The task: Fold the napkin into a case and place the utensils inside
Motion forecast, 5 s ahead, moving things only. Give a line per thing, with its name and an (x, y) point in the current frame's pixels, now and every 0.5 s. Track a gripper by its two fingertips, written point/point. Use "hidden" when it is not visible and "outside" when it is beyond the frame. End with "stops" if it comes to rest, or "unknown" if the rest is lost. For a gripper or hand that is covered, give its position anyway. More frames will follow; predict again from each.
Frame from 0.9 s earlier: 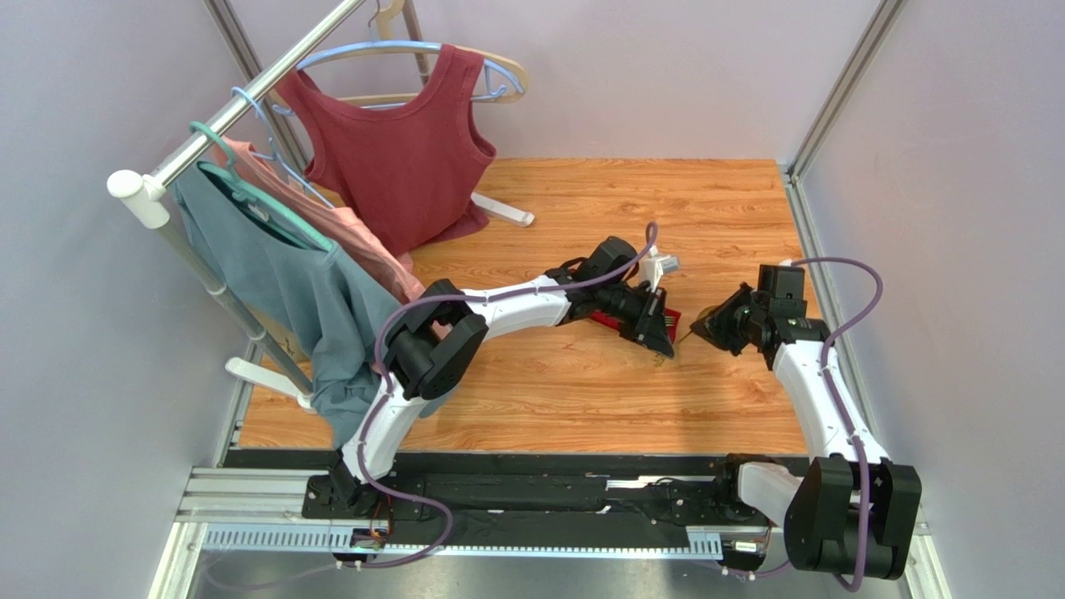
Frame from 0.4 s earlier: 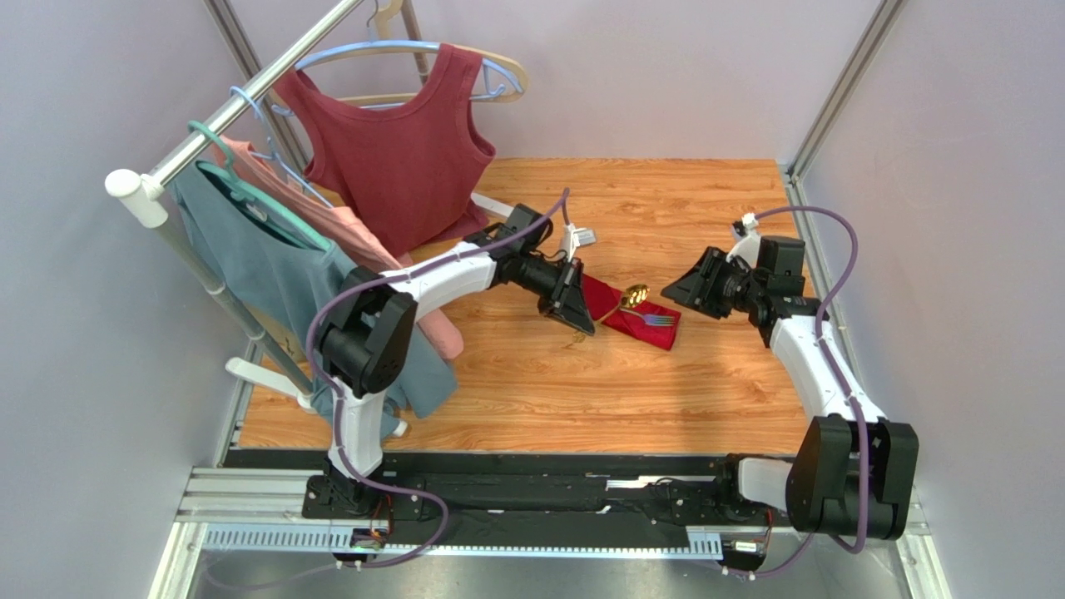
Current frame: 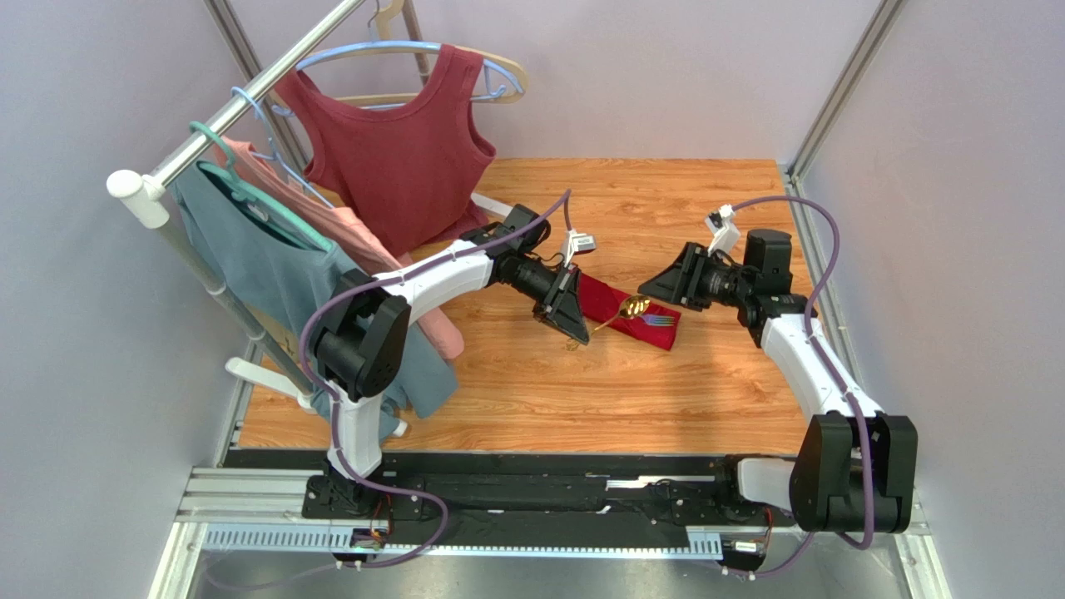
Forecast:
red folded napkin: (626, 311) (626, 311) (621, 310) (621, 310) (619, 310) (617, 310) (616, 309) (612, 308) (603, 306) stops
gold spoon: (611, 319) (609, 326) (598, 316) (600, 317) (630, 322) (664, 320) (660, 312) (641, 310) (620, 307) (619, 298) (615, 298)
iridescent blue fork: (639, 314) (639, 314) (639, 314) (639, 314) (639, 314) (638, 314) (636, 314) (632, 312) (622, 309) stops
robot's left gripper: (588, 341)/(588, 341) (585, 344)/(585, 344) (576, 335)/(576, 335) (577, 336)/(577, 336) (575, 296)/(575, 296) (570, 285)/(570, 285) (566, 283)/(566, 283) (565, 287)/(565, 287) (566, 288)/(566, 288) (566, 289)/(566, 289) (562, 282)/(562, 282)
robot's right gripper: (640, 288)/(651, 291) (631, 298)/(635, 299) (629, 302)/(637, 303) (628, 301)/(628, 301) (677, 329)/(677, 329) (703, 330)/(703, 330) (698, 318)/(698, 318) (674, 313)/(674, 313) (646, 313)/(646, 313) stops

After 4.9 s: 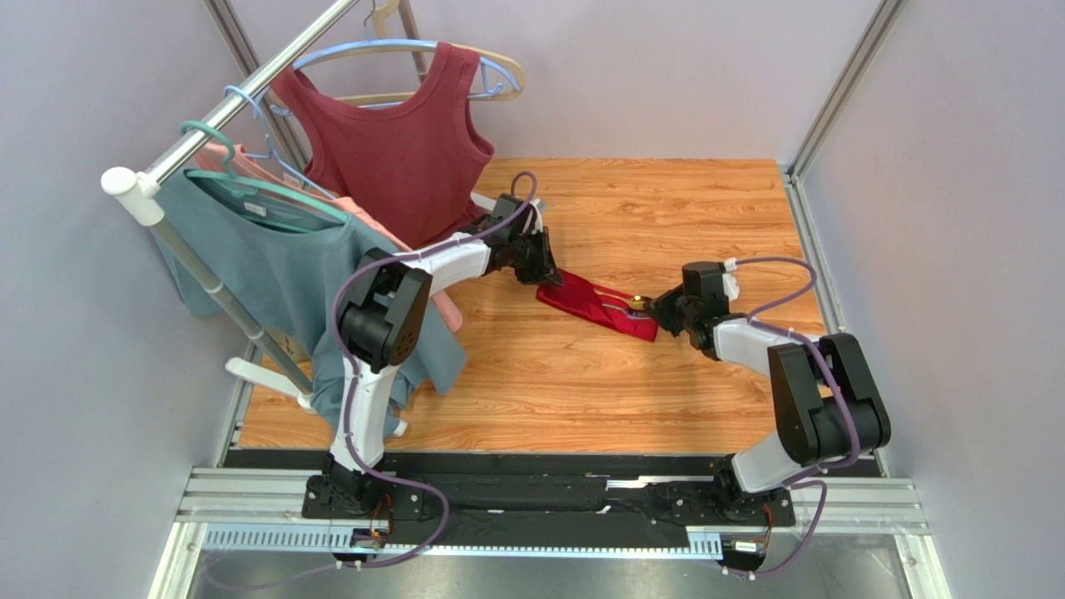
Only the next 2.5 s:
gold spoon: (617, 298) (601, 298) (601, 298) (601, 298) (585, 290) (587, 296)
robot's left gripper: (562, 282)/(562, 282) (560, 291)/(560, 291) (536, 273)/(536, 273) (532, 285)/(532, 285) (532, 285)/(532, 285) (520, 285)/(545, 277)
robot's right gripper: (646, 305)/(646, 305) (632, 304)/(632, 304) (632, 302)/(632, 302) (627, 301)/(627, 301) (615, 291)/(617, 295) (631, 281)/(653, 299)

